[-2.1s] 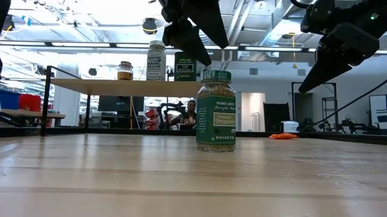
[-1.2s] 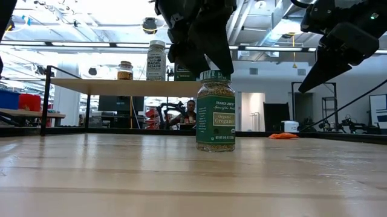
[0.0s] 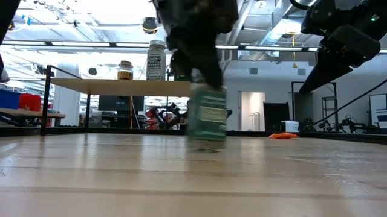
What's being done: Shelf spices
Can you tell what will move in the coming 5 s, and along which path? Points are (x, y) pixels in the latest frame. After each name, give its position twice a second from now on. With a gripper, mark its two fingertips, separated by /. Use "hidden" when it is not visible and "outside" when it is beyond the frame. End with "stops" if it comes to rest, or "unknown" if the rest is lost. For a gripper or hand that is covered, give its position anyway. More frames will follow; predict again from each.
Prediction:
green oregano jar: (208, 109) (135, 35) (117, 25) (98, 16) (93, 28) (92, 44) (92, 54) (95, 58) (98, 59) stops
robot's left gripper: (211, 92)/(218, 84) (151, 26)/(143, 15) outside (103, 2)/outside (103, 15)/(95, 10) (99, 41)/(91, 37) (99, 45)/(91, 40) (102, 52)/(95, 47) (105, 52)/(99, 47) stops
robot's right gripper: (301, 92)/(301, 92) (301, 92)/(301, 92) (300, 91)/(300, 91) (298, 90)/(298, 90) (298, 90)/(298, 90) (297, 90)/(297, 90) (294, 90)/(294, 90) (294, 91)/(294, 91) (294, 91)/(294, 91) (294, 90)/(294, 90) (291, 88)/(291, 88)

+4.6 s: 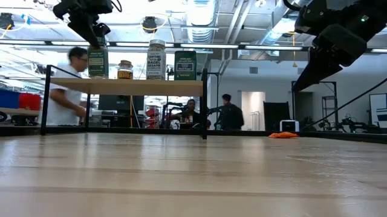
robot's left gripper: (105, 50)/(98, 47) (107, 51)/(100, 47) (109, 50)/(102, 46) (108, 50)/(101, 46) (107, 51)/(100, 47) (107, 51)/(100, 47) (108, 53)/(101, 48) (110, 61)/(103, 60) (110, 57)/(104, 56) (110, 56)/(103, 56) (109, 49)/(103, 50)

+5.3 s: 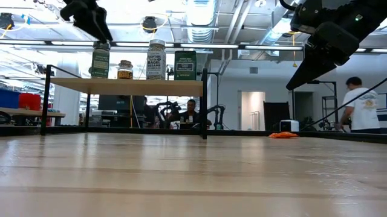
robot's left gripper: (111, 41)/(105, 42) (116, 17)/(113, 16) outside outside outside outside (223, 12)/outside (192, 2)/(200, 0) outside outside (129, 14)/(129, 14)
robot's right gripper: (288, 88)/(288, 88) (288, 88)/(288, 88) (261, 50)/(261, 51) (230, 24)/(231, 26) (220, 8)/(220, 10) (212, 29)/(213, 30) (224, 49)/(224, 49) (247, 55)/(247, 55) (256, 43)/(256, 43) (256, 44)/(256, 44) (254, 49)/(254, 49)

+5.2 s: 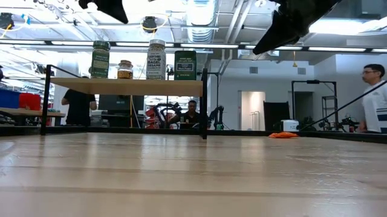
robot's left gripper: (127, 22)/(127, 22) (125, 41)/(125, 41) (116, 50)/(116, 50) (113, 53)/(113, 53) (117, 45)/(117, 45) (116, 28)/(116, 28) (86, 28)/(86, 28) (86, 34)/(86, 34) (92, 32)/(92, 32) (95, 39)/(95, 39) (91, 41)/(91, 41)

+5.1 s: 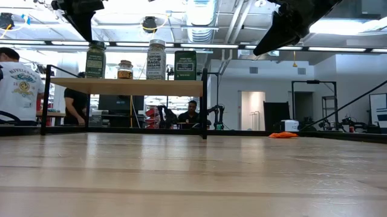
robot's left gripper: (90, 41)/(90, 41) (89, 41)/(89, 41) (108, 28)/(108, 28) (106, 37)/(106, 37) (110, 45)/(110, 45) (105, 46)/(105, 46) (107, 47)/(107, 47) (117, 23)/(117, 23) (98, 25)/(98, 25) (93, 29)/(93, 29) (98, 25)/(98, 25)

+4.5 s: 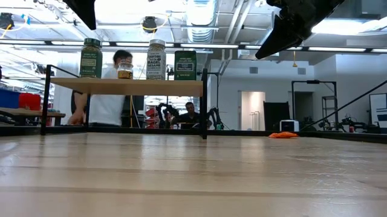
robot's left gripper: (93, 29)/(93, 29) (98, 25)/(98, 25) (87, 14)/(87, 14) (79, 32)/(79, 32) (80, 28)/(80, 28) (85, 28)/(85, 28) (86, 36)/(86, 36) (86, 40)/(86, 40) (86, 41)/(86, 41) outside (130, 24)/(130, 24)
robot's right gripper: (257, 57)/(257, 57) (257, 57)/(257, 57) (264, 73)/(264, 73) (258, 67)/(258, 67) (258, 66)/(258, 66) (256, 65)/(256, 65) (256, 65)/(256, 65) (256, 65)/(256, 65) (256, 65)/(256, 65) (254, 62)/(254, 62) (243, 39)/(244, 39)

